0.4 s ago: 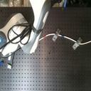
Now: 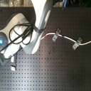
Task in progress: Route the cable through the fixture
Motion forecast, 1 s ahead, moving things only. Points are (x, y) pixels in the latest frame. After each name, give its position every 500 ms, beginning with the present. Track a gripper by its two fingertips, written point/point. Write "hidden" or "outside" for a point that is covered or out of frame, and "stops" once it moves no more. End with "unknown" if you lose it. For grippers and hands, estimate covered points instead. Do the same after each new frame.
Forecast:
robot's right gripper: (22, 44)/(22, 44) (25, 42)/(26, 41) (24, 39)/(24, 39)

